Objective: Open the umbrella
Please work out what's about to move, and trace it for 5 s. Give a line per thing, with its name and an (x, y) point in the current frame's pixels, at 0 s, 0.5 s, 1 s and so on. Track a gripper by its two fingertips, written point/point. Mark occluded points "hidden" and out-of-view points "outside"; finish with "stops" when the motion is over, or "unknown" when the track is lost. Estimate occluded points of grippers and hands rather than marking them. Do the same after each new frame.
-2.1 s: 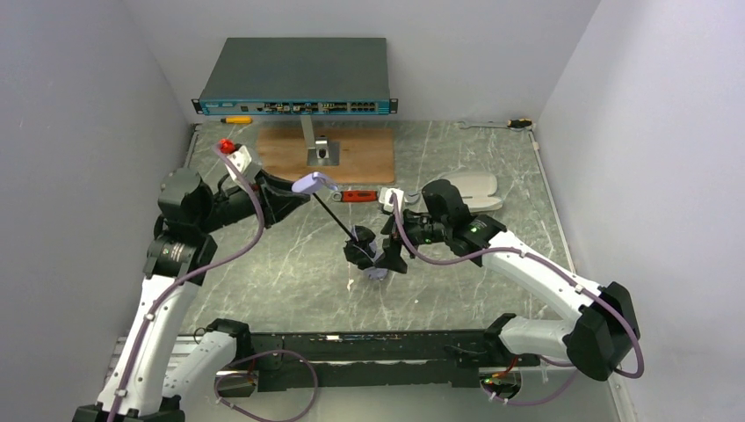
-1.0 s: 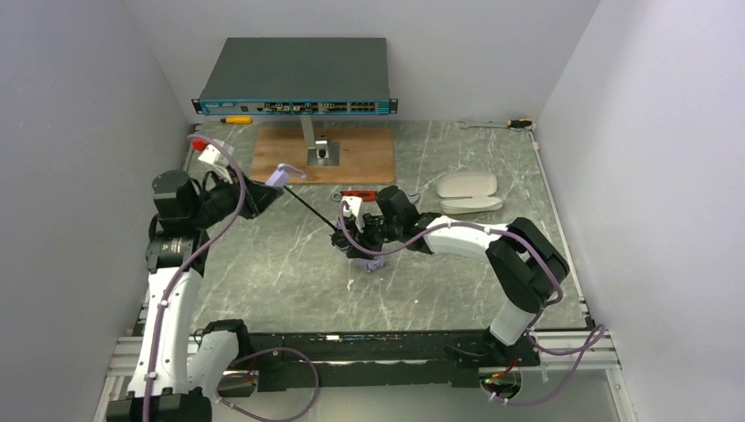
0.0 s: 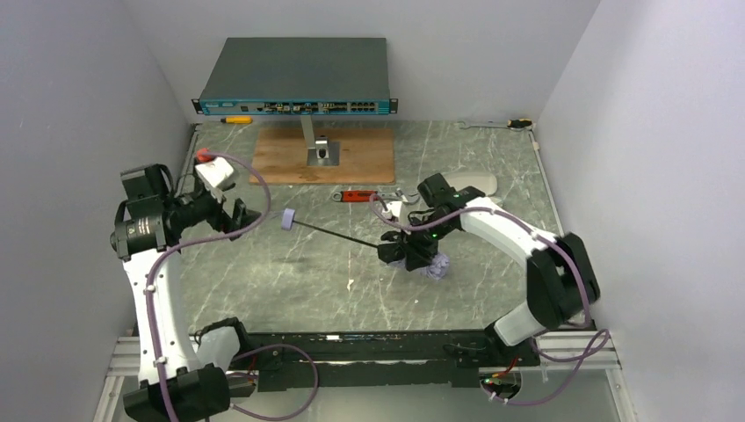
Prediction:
lavender folding umbrella: (384, 246) (378, 236) (381, 239) (375, 232) (373, 219) (394, 236) (410, 253) (410, 257) (413, 264) (413, 268) (404, 266)
robot's left gripper: (236, 185)/(260, 212) (277, 203)/(290, 226) (304, 218)/(306, 224) (297, 209)/(299, 215) (266, 185)/(267, 191) (256, 175)/(275, 204) (304, 216)/(301, 255) (296, 221)/(289, 252) (300, 231)/(295, 252) (299, 239)/(297, 260) (290, 241)/(289, 261)
robot's right gripper: (408, 268)/(409, 258) (411, 255)/(412, 242) (411, 260)/(412, 247) (409, 255)/(410, 241) (422, 239)/(422, 225) (450, 271)/(451, 258) (448, 274)/(448, 261) (449, 277)/(448, 265) (450, 283)/(450, 271) (449, 289)/(450, 277) (442, 284)/(441, 272)

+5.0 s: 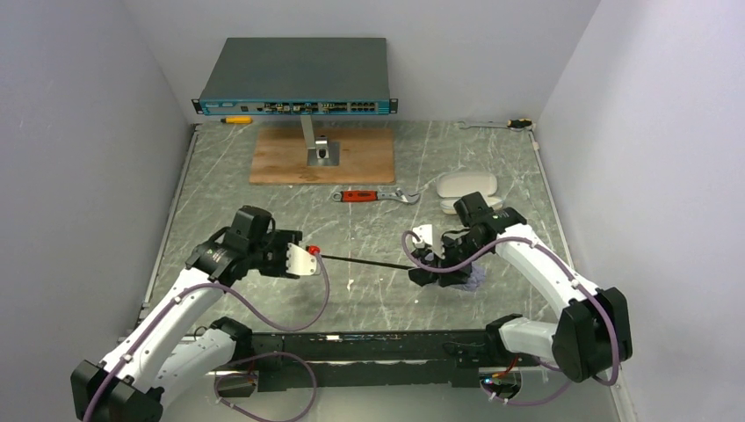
lavender folding umbrella: (403, 266) (371, 242) (350, 253) (329, 252) (331, 251) (319, 256) (323, 256) (326, 256) (327, 253) (328, 250) (324, 244)
robot's left gripper: (290, 240)/(289, 261) (329, 217)/(325, 257) (361, 257)/(360, 259) (340, 257)/(340, 257) (347, 253)/(347, 253) (349, 245)/(349, 265) (358, 240)/(351, 282) (367, 235)/(362, 275) (363, 238)/(355, 276) (357, 254)/(355, 264) (353, 250)/(354, 260)
robot's right gripper: (441, 284)/(441, 272) (405, 270)/(406, 261) (389, 277)/(388, 269) (417, 261)/(421, 237) (407, 275)/(409, 234) (396, 258)/(396, 249) (388, 274)/(388, 264) (383, 268)/(383, 262) (384, 263)/(384, 260) (394, 255)/(394, 241) (405, 247)/(408, 217)

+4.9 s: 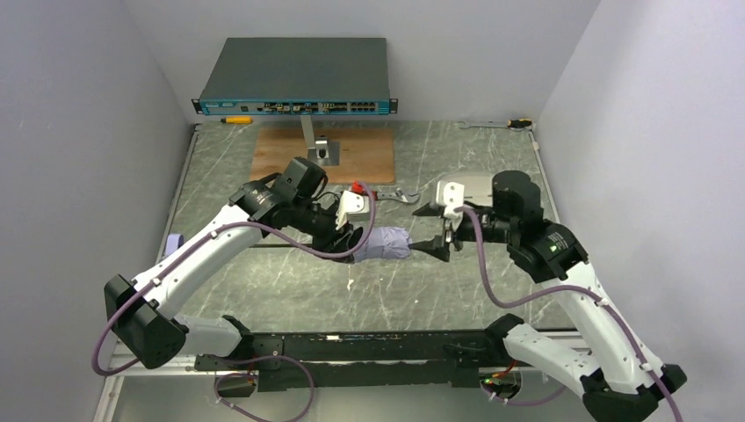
lavender folding umbrella: (324, 244) (326, 245) (324, 245) (321, 236) (324, 228) (314, 237) (298, 226) (286, 213) (291, 214) (303, 219) (348, 226)
robot's left gripper: (353, 249)/(353, 259) (357, 251)/(357, 260) (355, 250)/(356, 258) (352, 239)/(354, 245) (352, 230)/(353, 236) (348, 235)/(348, 246) (334, 230)/(330, 241) (328, 210)/(324, 221) (333, 215)/(328, 222) (335, 223)/(328, 230) (281, 152)/(299, 197)
robot's right gripper: (408, 244)/(412, 214) (385, 257)/(385, 230) (374, 253)/(374, 244) (375, 259)/(375, 258) (394, 292)/(390, 262) (386, 250)/(398, 208) (372, 264)/(375, 230) (392, 279)/(390, 268) (370, 246)/(373, 208) (356, 242)/(356, 240) (377, 191)/(377, 191)

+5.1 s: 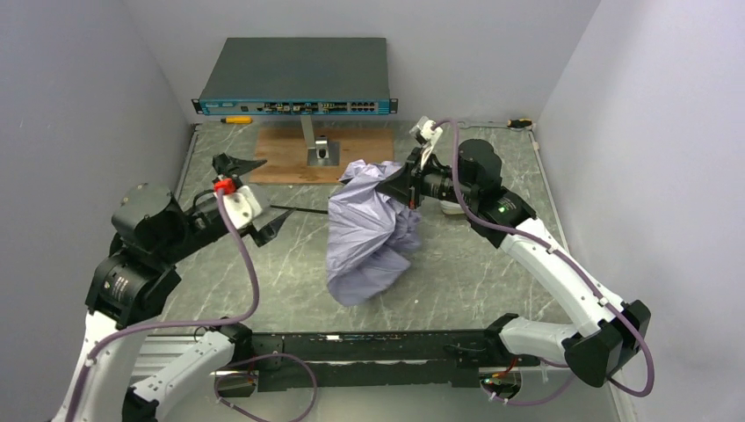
lavender folding umbrella: (361, 228) (378, 250) (375, 263) (375, 263) (377, 268) (373, 237) (363, 209) (356, 210) (350, 212) (345, 225) (344, 237)
robot's left gripper: (270, 162)/(296, 205) (279, 215)/(301, 247) (246, 209)/(276, 219) (219, 212)/(254, 215) (217, 213)/(253, 216) (207, 181)/(246, 190) (218, 174)/(252, 186) (241, 180)/(271, 212) (292, 173)/(304, 202) (350, 181)/(355, 206) (289, 212)/(302, 247)
robot's right gripper: (376, 185)/(377, 184) (397, 248)/(404, 227) (350, 231)/(358, 208) (336, 250)/(345, 232) (343, 253)/(345, 251) (334, 225)/(334, 224) (367, 164)/(367, 163) (364, 156)/(365, 155) (357, 157)/(358, 156) (352, 168)/(353, 167) (357, 178)/(358, 177)

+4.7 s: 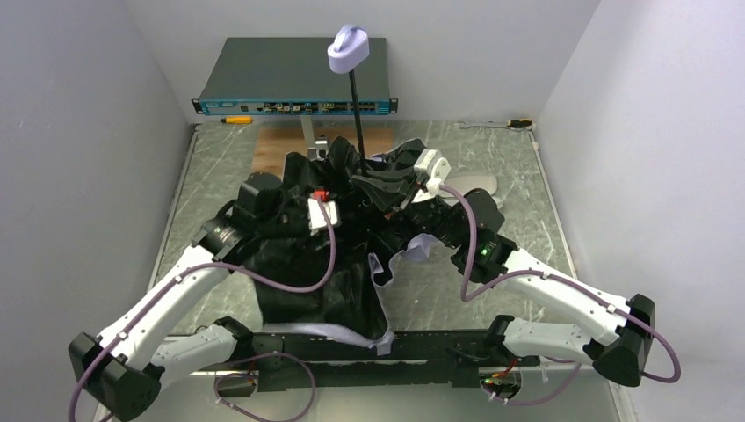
lavender folding umbrella: (343, 237) (345, 237) (342, 241) (335, 242) (329, 243) (326, 232) (326, 220) (327, 227) (329, 233) (337, 230) (362, 266)
robot's left gripper: (337, 212)/(341, 239) (296, 192)/(309, 231) (343, 150)/(352, 189) (364, 156)/(364, 157) (360, 166)/(360, 167) (333, 146)/(333, 147) (328, 140)/(328, 141) (346, 147)/(346, 147) (348, 143)/(348, 144) (338, 132)/(338, 132) (348, 145)/(348, 146)
robot's right gripper: (355, 173)/(356, 171) (356, 184)/(357, 183) (350, 192)/(351, 190) (347, 205)/(364, 179) (355, 232)/(365, 204) (391, 264)/(400, 229) (420, 265)/(429, 231) (364, 218)/(369, 198) (336, 218)/(337, 214) (365, 271)/(365, 251) (396, 296)/(391, 261)

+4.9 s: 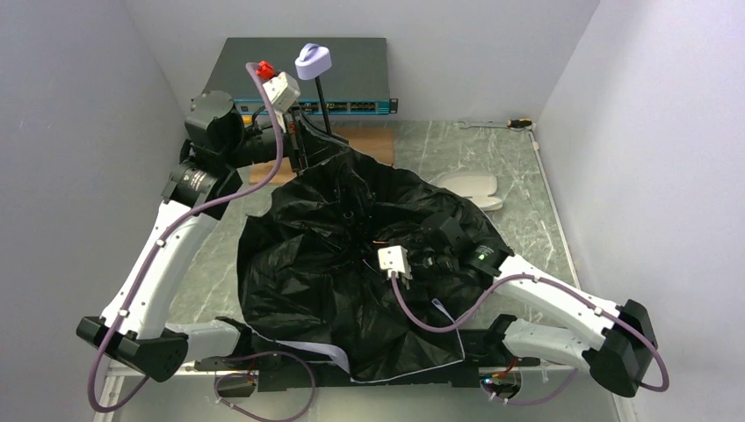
lavender folding umbrella: (363, 266) (349, 266) (353, 264) (355, 262) (349, 253) (352, 250) (356, 254) (355, 246) (352, 238) (347, 232) (342, 235)
robot's left gripper: (347, 144)/(347, 144) (367, 182)/(367, 182) (370, 184)/(370, 184) (366, 178)/(366, 179) (366, 180)/(366, 180) (372, 174)/(372, 174) (344, 142)/(354, 174) (349, 183)/(354, 202) (365, 192)/(366, 197) (357, 202)/(358, 208) (358, 199)/(359, 204)
robot's right gripper: (396, 295)/(390, 262) (395, 243)/(404, 213) (358, 219)/(365, 208) (368, 230)/(384, 211) (384, 221)/(399, 197) (351, 218)/(360, 180) (344, 188)/(344, 186) (353, 171)/(354, 169) (354, 161)/(355, 159) (351, 168)/(353, 167) (355, 163)/(356, 162)

